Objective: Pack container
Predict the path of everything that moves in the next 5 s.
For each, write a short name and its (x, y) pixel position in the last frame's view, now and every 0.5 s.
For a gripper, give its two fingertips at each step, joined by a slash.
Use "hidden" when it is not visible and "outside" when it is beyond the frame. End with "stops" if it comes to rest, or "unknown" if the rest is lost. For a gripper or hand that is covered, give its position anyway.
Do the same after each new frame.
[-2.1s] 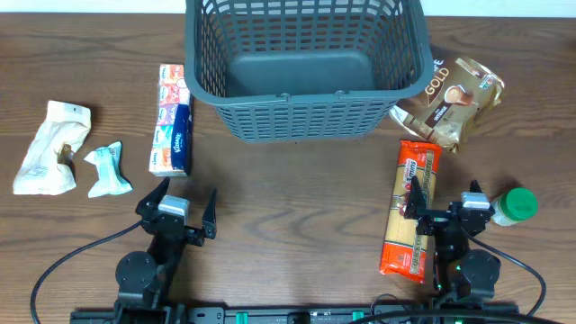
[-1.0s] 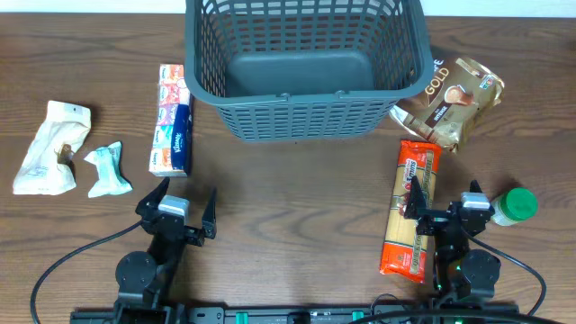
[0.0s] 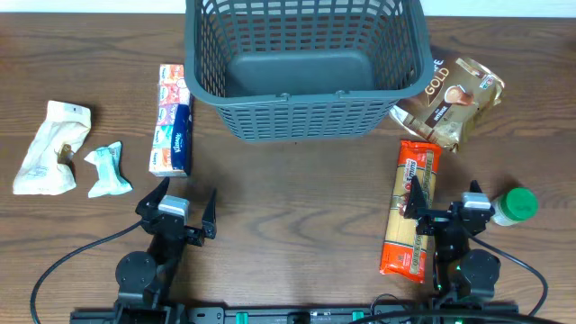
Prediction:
left gripper: (167, 178)/(215, 189) (167, 184)/(213, 192) (163, 180)/(211, 187) (158, 173)/(209, 179) (156, 173)/(206, 179) stops
right gripper: (415, 176)/(475, 181) (419, 170)/(477, 173) (449, 128)/(491, 141) (486, 76)/(508, 103) (471, 83)/(494, 112) (456, 89)/(480, 121) (444, 92)/(470, 124) (437, 91)/(464, 119) (437, 93)/(452, 108) (439, 96)/(448, 106) (441, 98)/(449, 107)

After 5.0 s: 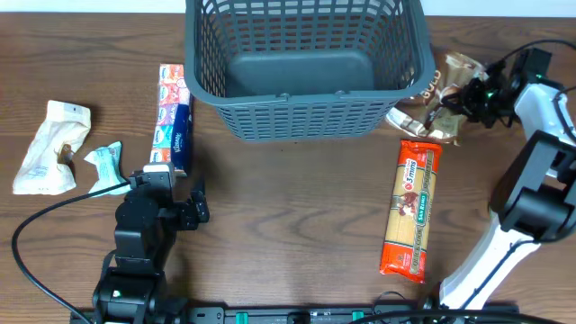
gold Nescafe coffee pouch: (438, 98) (504, 59) (467, 32) (355, 40) (323, 58) (317, 70) (315, 75) stops
right gripper: (441, 98)/(449, 107) (508, 63)/(515, 76) (478, 45)/(482, 59) (361, 37)/(370, 53) (328, 58)/(336, 71) (351, 65)/(359, 77) (418, 42)/(432, 59) (427, 99)/(450, 121) (417, 164)/(451, 191) (393, 183)/(436, 209) (391, 189)/(423, 208)

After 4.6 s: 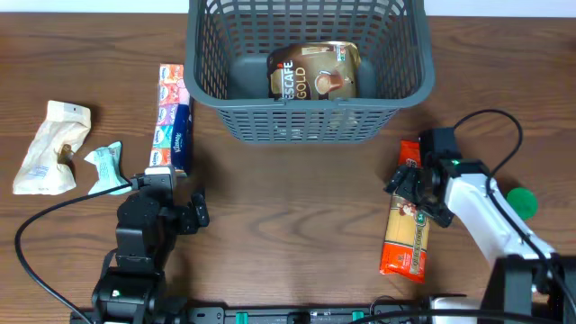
orange spaghetti packet: (410, 211) (407, 201) (420, 158) (453, 77) (452, 18) (357, 27) (317, 58) (313, 71) stops
right gripper: (387, 188)/(432, 214) (393, 189)/(420, 205) (410, 153)/(429, 164) (442, 75)/(462, 84) (437, 18)/(455, 29) (345, 24)/(348, 44) (319, 51)/(314, 70) (313, 47)/(314, 74) (363, 68)/(375, 104) (439, 107)/(465, 152) (509, 146)/(547, 198)

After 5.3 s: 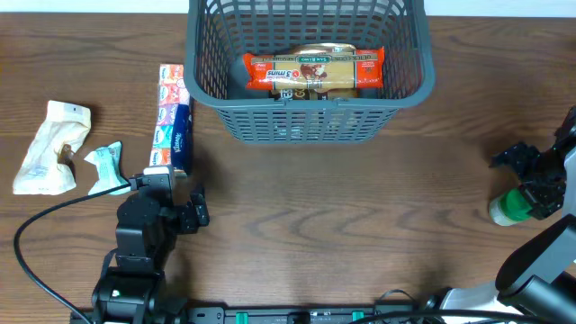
small green-lidded jar: (513, 207) (513, 207) (513, 207) (511, 206) (508, 204) (492, 165) (447, 49) (407, 38) (369, 64) (342, 83) (339, 88)
left gripper: (151, 180)/(202, 187) (151, 180)/(202, 187) (151, 180)/(202, 187) (151, 180)/(202, 187) (151, 180)/(202, 187) (151, 180)/(202, 187) (151, 180)/(202, 187) (151, 180)/(202, 187) (151, 180)/(202, 187) (140, 174)/(191, 181) (108, 156)/(161, 162)
right gripper: (491, 164)/(531, 214) (518, 174)/(548, 230) (511, 176)/(539, 231) (503, 180)/(528, 227) (500, 185)/(519, 223) (483, 150)/(497, 182) (439, 37)/(448, 67) (398, 26)/(410, 51) (358, 53)/(376, 71) (366, 57)/(386, 72) (469, 19)/(486, 34)

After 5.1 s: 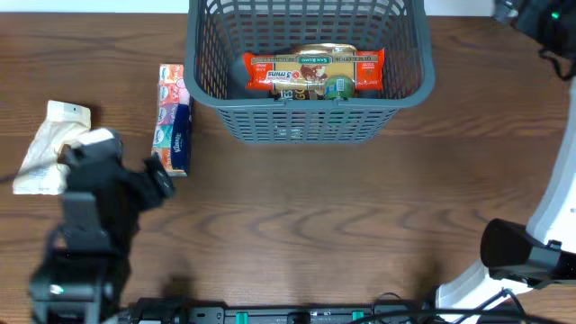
Kleenex tissue multipack: (171, 120) (171, 120) (171, 120) (171, 120) (172, 121) (173, 122) hidden hidden (288, 40) (289, 68) (289, 75)
left gripper: (99, 151)/(153, 157) (84, 98)/(139, 100) (119, 84)/(171, 83) (143, 95)/(189, 96) (154, 108)/(191, 109) (178, 92)/(199, 95) (217, 48)/(237, 57) (256, 5)/(275, 18) (289, 31)/(292, 58) (285, 34)/(292, 65) (152, 37)/(156, 76)
right gripper: (497, 9)/(513, 23) (501, 29)/(523, 45) (492, 42)/(517, 54) (491, 43)/(517, 56) (491, 43)/(517, 56) (498, 44)/(526, 60) (515, 46)/(546, 70) (532, 49)/(567, 81) (529, 50)/(565, 82) stops

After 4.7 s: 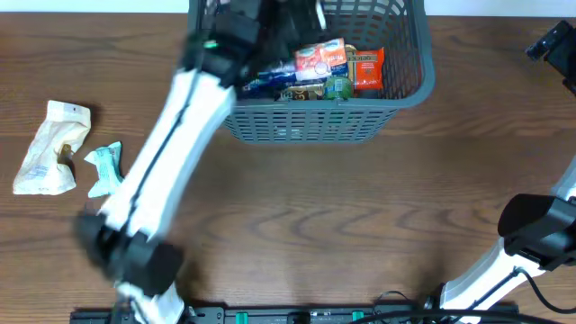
white paper pouch: (53, 149) (53, 149) (53, 149) (53, 149) (52, 149) (59, 142) (83, 31) (301, 9) (291, 34) (281, 59) (258, 68)
left gripper: (284, 22)/(292, 56) (65, 47)/(65, 90) (47, 91)/(49, 123) (48, 118)/(58, 148) (52, 134)/(63, 152) (58, 135)/(67, 148) (77, 25)/(83, 43) (288, 7)/(293, 22) (274, 6)/(275, 32) (261, 5)/(256, 43) (112, 50)/(118, 96)

